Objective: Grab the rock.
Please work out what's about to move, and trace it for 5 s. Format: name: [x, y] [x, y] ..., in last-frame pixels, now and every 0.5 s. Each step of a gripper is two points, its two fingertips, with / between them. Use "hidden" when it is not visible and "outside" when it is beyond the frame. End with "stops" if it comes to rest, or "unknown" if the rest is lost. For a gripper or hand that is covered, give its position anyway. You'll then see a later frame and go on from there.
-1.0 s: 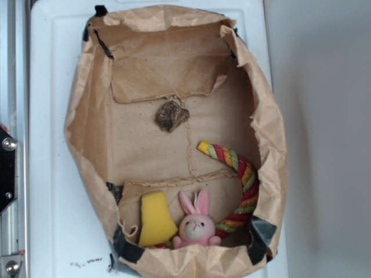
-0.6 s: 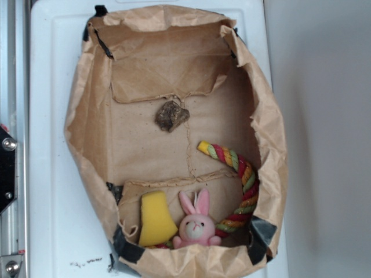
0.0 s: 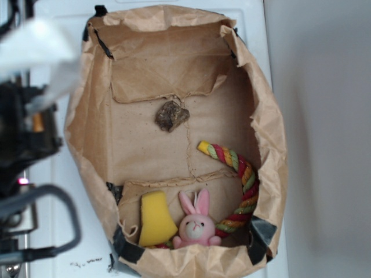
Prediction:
black robot gripper: [9, 101]/[12, 188] [78, 83]/[81, 167] [122, 78]/[126, 162] [122, 79]/[126, 162] [133, 77]/[137, 151] [164, 71]/[168, 138] [180, 73]/[184, 135] [185, 83]/[187, 140] [180, 94]/[176, 145] [177, 95]/[172, 140] [177, 99]/[171, 135]

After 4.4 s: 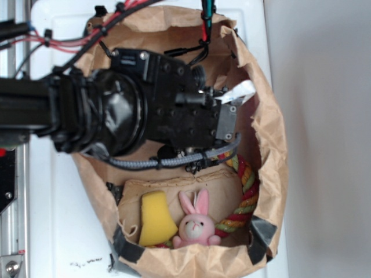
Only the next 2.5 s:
black robot gripper: [177, 94]/[172, 141] [177, 98]/[171, 136] [176, 103]/[171, 131] [173, 103]/[169, 129] [167, 100]/[167, 131] [162, 98]/[166, 132]

